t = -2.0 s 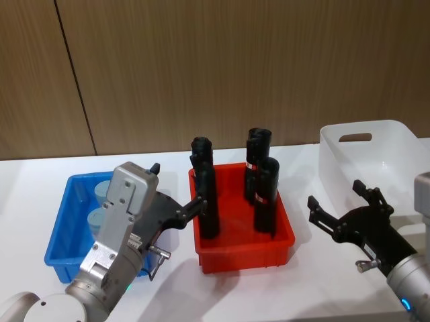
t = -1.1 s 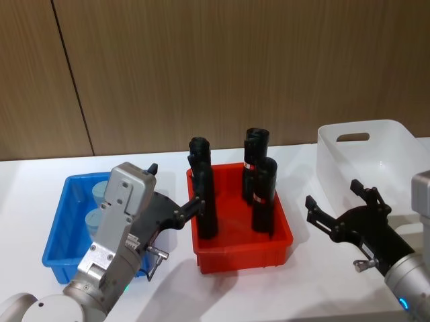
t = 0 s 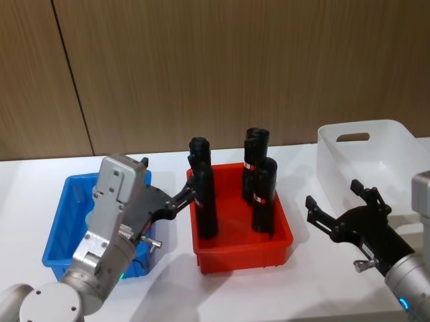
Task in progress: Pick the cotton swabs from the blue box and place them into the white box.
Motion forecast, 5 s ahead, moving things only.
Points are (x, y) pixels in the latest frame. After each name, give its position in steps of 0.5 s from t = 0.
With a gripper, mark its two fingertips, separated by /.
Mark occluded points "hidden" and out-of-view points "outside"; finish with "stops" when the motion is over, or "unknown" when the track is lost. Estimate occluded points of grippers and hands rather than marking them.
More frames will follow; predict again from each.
cotton swab jar with blue lid: (102, 231) hidden hidden (102, 231) (102, 231) (102, 231) (102, 231) (104, 230) (108, 227) (116, 204) (145, 178)
robot's left gripper: (146, 165)/(189, 183) (128, 174)/(170, 187) (108, 192)/(150, 200) (86, 206)/(127, 209) (70, 213)/(111, 214) (71, 215)/(111, 217) (78, 216)/(115, 220) (90, 215)/(125, 220) (99, 215)/(123, 219) (105, 189)/(130, 197) (136, 160)/(161, 172)

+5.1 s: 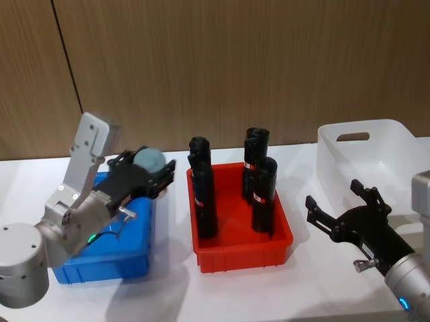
cotton swab jar with blue lid: (152, 173) (198, 161) (235, 159) (252, 158) stops
robot's left gripper: (144, 155)/(170, 167) (192, 139)/(217, 154) (233, 135)/(256, 150) (247, 135)/(271, 149) (252, 135)/(275, 149) stops
robot's right gripper: (309, 198)/(352, 182) (309, 198)/(352, 182) (309, 198)/(352, 182) (309, 198)/(352, 183) (307, 201)/(350, 184) (294, 203)/(334, 181) (276, 194)/(314, 171) (255, 198)/(291, 171) (241, 198)/(275, 169) (236, 193)/(270, 164) (235, 188)/(268, 161)

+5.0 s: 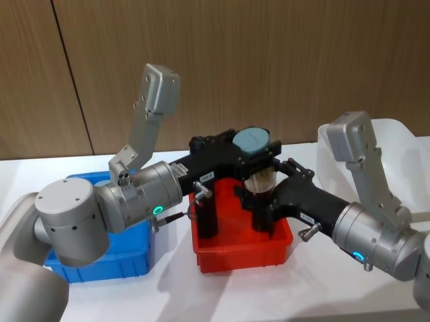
cotton swab jar with blue lid: (255, 159) (255, 159) (258, 155) (271, 153) (285, 152) (311, 151) (339, 149) (368, 148) (376, 162) (370, 192) (370, 190)
robot's right gripper: (235, 188)/(268, 161) (241, 178)/(264, 161) (244, 173)/(267, 157) (246, 172)/(269, 156) (264, 171)/(287, 158) (301, 159)/(324, 149) (337, 152)/(361, 144) (356, 156)/(380, 150) (364, 166)/(388, 161) (361, 172)/(398, 164) (363, 170)/(399, 163)

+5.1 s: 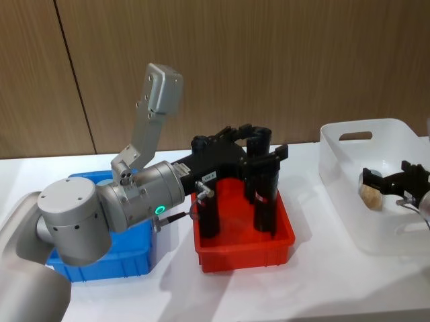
robot's left gripper: (248, 132)/(282, 153) (248, 132)/(282, 153) (248, 132)/(282, 153) (234, 140)/(270, 160) (203, 154)/(241, 175) (175, 164)/(216, 185) (156, 171)/(199, 191) stops
robot's right gripper: (363, 170)/(400, 163) (363, 169)/(400, 162) (363, 169)/(400, 162) (357, 172)/(395, 164) (342, 180)/(380, 169) (327, 188)/(367, 175) (312, 196)/(354, 181) (309, 198)/(352, 182) (309, 198)/(352, 182) (309, 197)/(349, 181) (298, 190)/(334, 173)

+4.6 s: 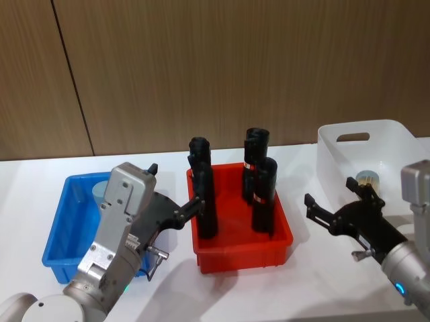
black roll of trash bags: (265, 195) (265, 195) (265, 195) (264, 195) (264, 195) (263, 195) (264, 195) (261, 195) (257, 196) (255, 195) (261, 172)
robot's right gripper: (308, 196)/(348, 180) (294, 188)/(330, 171) (278, 184)/(309, 166) (271, 176)/(300, 160) (266, 174)/(293, 158) (263, 173)/(290, 157) (256, 175)/(280, 159) (242, 181)/(265, 161) (241, 175)/(255, 163) (246, 170)/(257, 161) (256, 147)/(266, 140)

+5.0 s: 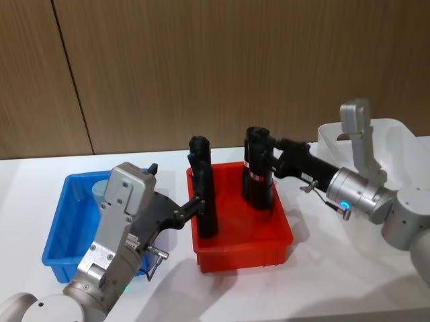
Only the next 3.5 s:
black roll of trash bags: (261, 172) (296, 143) (331, 114) (378, 99) (405, 121) (398, 161) (397, 177) (396, 179)
robot's right gripper: (256, 147)/(266, 140) (277, 115)/(286, 109) (323, 78)/(333, 73) (378, 63)/(390, 59) (405, 83)/(418, 80) (414, 101)/(427, 98) (408, 106)/outside (407, 106)/outside

